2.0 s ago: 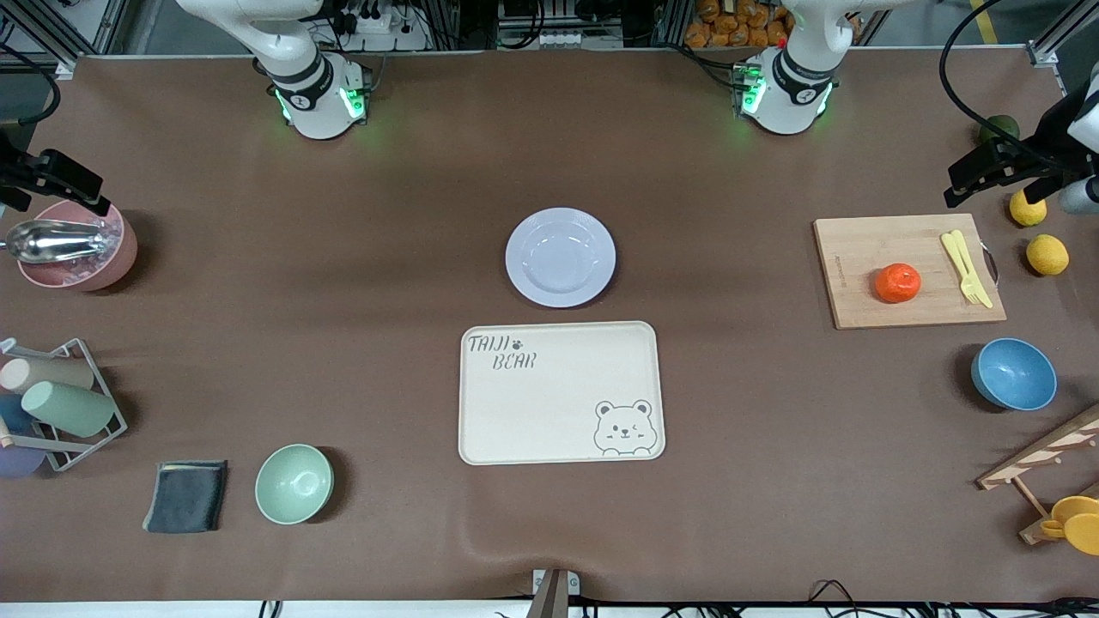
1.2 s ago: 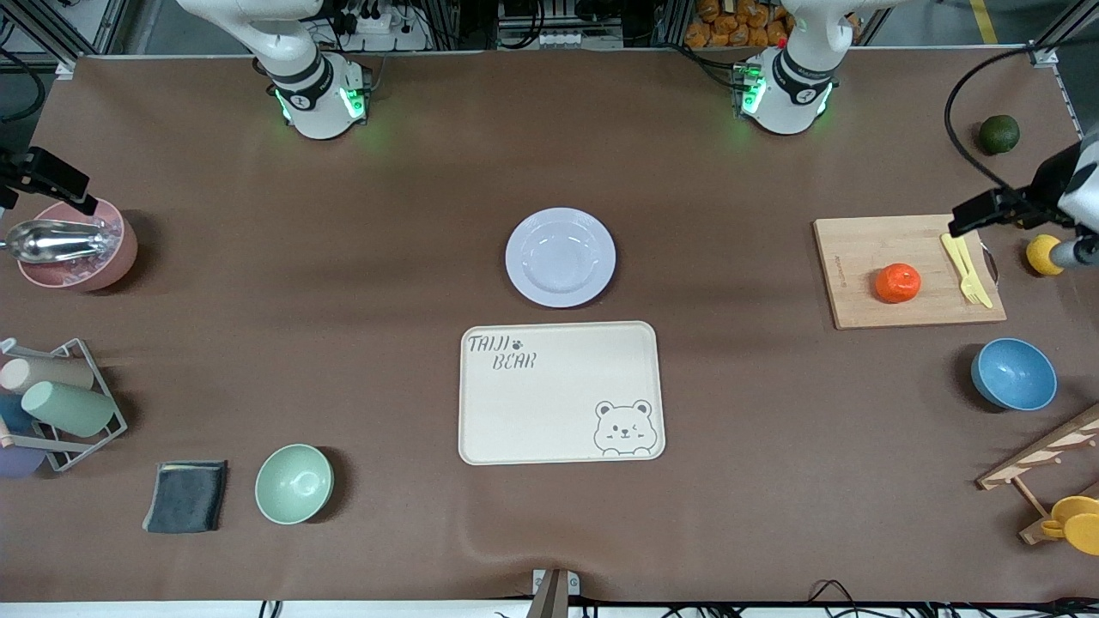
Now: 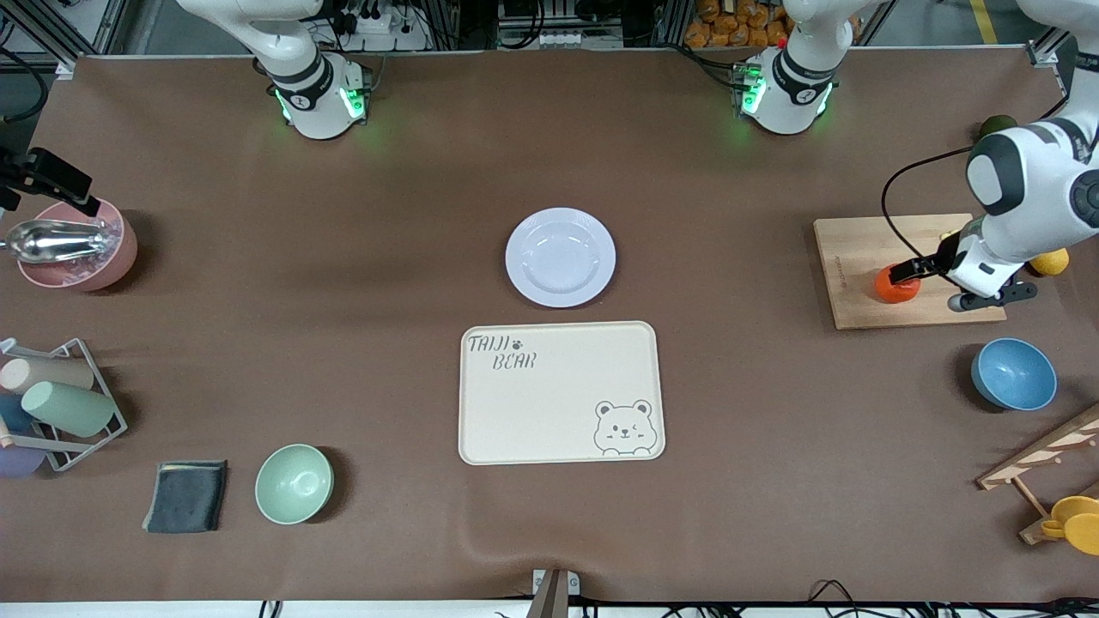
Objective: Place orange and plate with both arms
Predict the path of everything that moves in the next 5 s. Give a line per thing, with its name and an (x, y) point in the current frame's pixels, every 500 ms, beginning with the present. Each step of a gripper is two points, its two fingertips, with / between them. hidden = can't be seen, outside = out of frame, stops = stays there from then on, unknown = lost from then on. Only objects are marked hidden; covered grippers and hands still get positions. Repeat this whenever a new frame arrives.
orange: (896, 283) (896, 283) (891, 285) (796, 268) (696, 251) hidden hidden hidden (563, 254) stops
robot's left gripper: (895, 280)/(938, 271) (881, 287)/(922, 279) (877, 292)/(907, 286) (836, 295)/(868, 287) (693, 278)/(728, 270) (585, 244)/(617, 234) (557, 250)/(586, 241) (550, 263)/(579, 254) (567, 285)/(609, 267) (678, 299)/(729, 277) (779, 278)/(841, 259)
robot's right gripper: (19, 204)/(93, 210) (20, 204)/(93, 210) (20, 204)/(94, 210) (20, 204)/(94, 210) (21, 204)/(94, 210) (23, 205)/(97, 210) (67, 223)/(132, 225) (167, 252)/(225, 246) (286, 274)/(328, 269) (396, 266)/(429, 266) (452, 250)/(485, 250)

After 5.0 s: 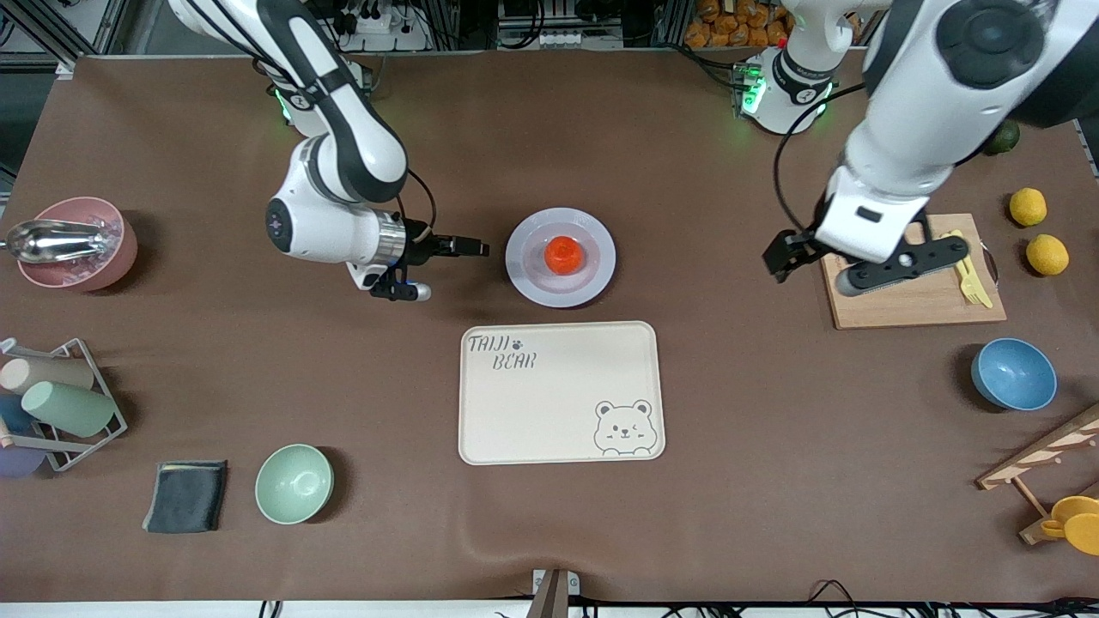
orange: (563, 254) (563, 254) (563, 254) (563, 254) (564, 254) (574, 263) (583, 284) (581, 306) (569, 358) (559, 392) (561, 395)
white plate: (560, 258) (560, 258) (560, 258) (560, 258) (560, 258) (572, 261) (583, 266) (581, 290) (572, 342) (562, 377) (565, 383)
robot's left gripper: (779, 278)/(841, 259) (874, 253)/(944, 242) (932, 233)/(1003, 222) (928, 230)/(998, 218) (918, 222)/(988, 210) (918, 221)/(988, 210) (916, 219)/(984, 209) (917, 220)/(986, 209) (921, 218)/(990, 206) stops
robot's right gripper: (452, 250)/(485, 250) (479, 250)/(512, 254) (492, 250)/(522, 254) (503, 247)/(531, 252) (515, 248)/(539, 255) (534, 255)/(539, 257) (546, 262)/(548, 262) (541, 286)/(543, 285) (534, 343)/(536, 342) (518, 372)/(524, 372) (483, 391)/(511, 391)

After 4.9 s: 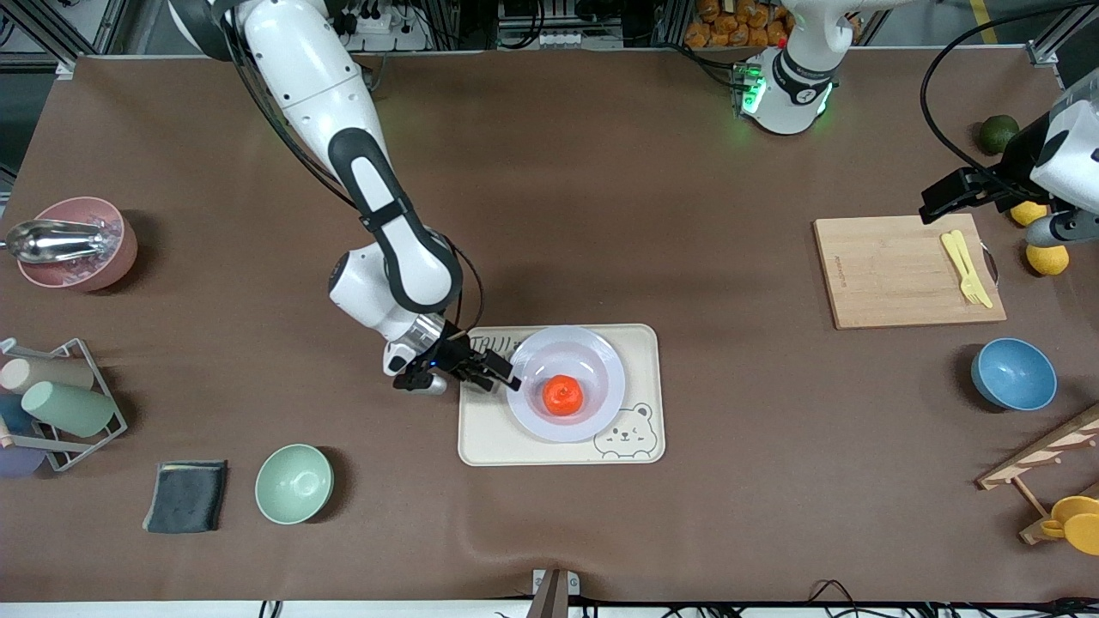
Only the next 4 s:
robot's left gripper: (926, 218)/(994, 206) (926, 218)/(994, 206) (925, 219)/(993, 208) (919, 224)/(986, 213) (892, 239)/(959, 231) (925, 221)/(993, 209) (926, 216)/(995, 204) (933, 216)/(1004, 207) (934, 217)/(1006, 210)
robot's right gripper: (492, 387)/(517, 386) (427, 421)/(461, 419) (371, 438)/(410, 428) (283, 406)/(327, 389) (167, 334)/(219, 317) (105, 288)/(165, 282) (77, 245)/(139, 249) (65, 236)/(131, 238) (58, 237)/(126, 238)

